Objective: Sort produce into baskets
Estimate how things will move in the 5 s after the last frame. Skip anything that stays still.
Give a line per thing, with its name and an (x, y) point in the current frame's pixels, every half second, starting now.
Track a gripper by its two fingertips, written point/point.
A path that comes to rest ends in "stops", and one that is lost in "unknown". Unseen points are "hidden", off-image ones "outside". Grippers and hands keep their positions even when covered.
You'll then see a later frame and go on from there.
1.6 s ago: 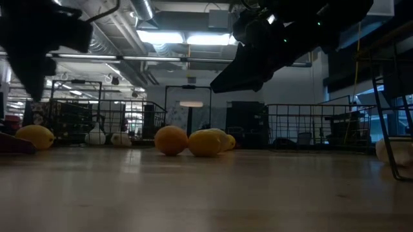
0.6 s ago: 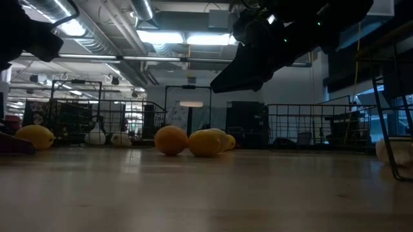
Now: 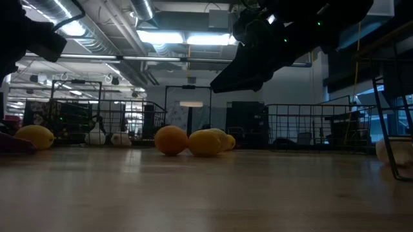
white garlic bulb: hidden hidden hidden (35, 142) (37, 142) (37, 142) (31, 143) (20, 142) (13, 140) (5, 138) (62, 86)
robot's left gripper: outside outside outside (36, 128)/(19, 128) (65, 111)/(59, 107) (85, 121)/(82, 118) (58, 145)/(58, 141) (45, 146)/(43, 142) (28, 165)/(22, 164) (27, 161)/(25, 161) (106, 80)/(106, 79)
robot's right gripper: (213, 86)/(215, 91) (213, 87)/(215, 92) (214, 87)/(215, 92) (213, 87)/(215, 92) (212, 85)/(214, 90) (210, 95)/(212, 99) (205, 96)/(207, 101) stops

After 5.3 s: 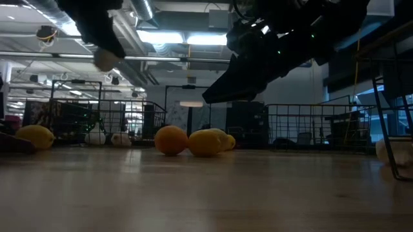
white garlic bulb: (106, 59) (123, 68) (118, 90) (113, 110) (107, 131) (102, 138) stops
robot's left gripper: (125, 57)/(125, 57) (133, 63)/(134, 63) (126, 94)/(127, 94) (125, 102)/(127, 103) (122, 104)/(127, 106) (126, 102)/(131, 103) (131, 83)/(135, 84) (146, 51)/(149, 47) (161, 45)/(163, 40) (163, 56)/(163, 48) (167, 79)/(169, 73)

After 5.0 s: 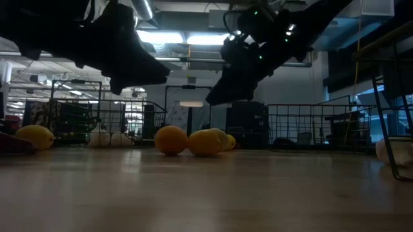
pale yellow lemon: (214, 140) (214, 140) (211, 140) (205, 140) (201, 140) (199, 139) (219, 90) (257, 62) (280, 69) (288, 92) (295, 114)
robot's left gripper: (167, 79)/(169, 73) (167, 80)/(170, 74) (167, 81)/(170, 75) (167, 82)/(169, 76) (166, 83)/(169, 77) (166, 84)/(168, 78) (166, 84)/(168, 78) (165, 87)/(167, 81) stops
robot's right gripper: (209, 101)/(212, 105) (215, 109)/(223, 115) (209, 127)/(218, 131) (208, 139)/(215, 141) (201, 145)/(208, 146) (199, 141)/(204, 142) (213, 93)/(217, 96) (260, 56)/(265, 57) (288, 73)/(294, 73) (292, 105)/(300, 106) (297, 119)/(304, 120)

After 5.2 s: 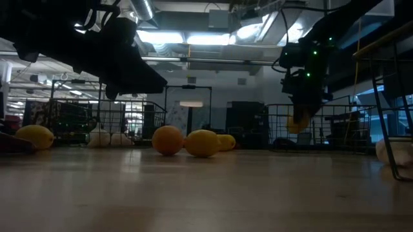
pale yellow lemon: (297, 123) (300, 128) (303, 132) (303, 132) (307, 141) stops
yellow lemon: (202, 143) (202, 143) (202, 143) (202, 143) (202, 143) (202, 143) (202, 143) (202, 143) (202, 143) (201, 142) (207, 121)
robot's right gripper: (297, 122)/(305, 123) (298, 128)/(307, 128) (301, 128)/(311, 129) (300, 129)/(312, 129) (293, 117)/(306, 117) (242, 73)/(250, 78) (220, 57)/(226, 65) (205, 97)/(209, 102) (200, 135)/(205, 135) (200, 152)/(205, 151) (203, 131)/(206, 132)

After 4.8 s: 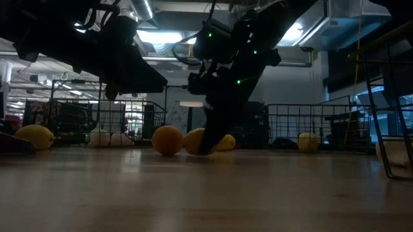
yellow lemon: (201, 142) (216, 91) (241, 54) (272, 43) (290, 65) (299, 97) (299, 114) (298, 121) (298, 124) (291, 138) (289, 142)
robot's right gripper: (203, 150)/(205, 149) (213, 94)/(215, 96) (242, 59)/(244, 60) (272, 51)/(275, 52) (290, 73)/(294, 73) (295, 103)/(302, 104) (294, 121)/(303, 121) (295, 128)/(303, 128) (295, 128)/(304, 128) (291, 127)/(303, 127) (273, 100)/(282, 103)

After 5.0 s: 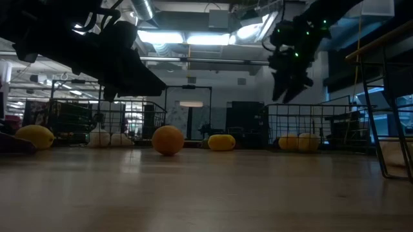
orange citrus fruit: (168, 140) (168, 140) (168, 140) (168, 140) (169, 140) (171, 140) (181, 140) (183, 141) (184, 141) (186, 138) (189, 135)
robot's left gripper: (162, 93)/(165, 88) (162, 93)/(165, 88) (162, 93)/(165, 88) (162, 95)/(167, 90) (159, 104)/(166, 96) (164, 125)/(172, 119) (163, 136)/(171, 133) stops
robot's right gripper: (273, 100)/(282, 103) (238, 73)/(244, 81) (214, 64)/(219, 73) (208, 91)/(213, 97) (196, 111)/(202, 115) (194, 114)/(200, 118) (192, 114)/(198, 118) (194, 129)/(197, 135) (185, 146)/(190, 151) (180, 146)/(185, 151) (183, 144)/(186, 149)

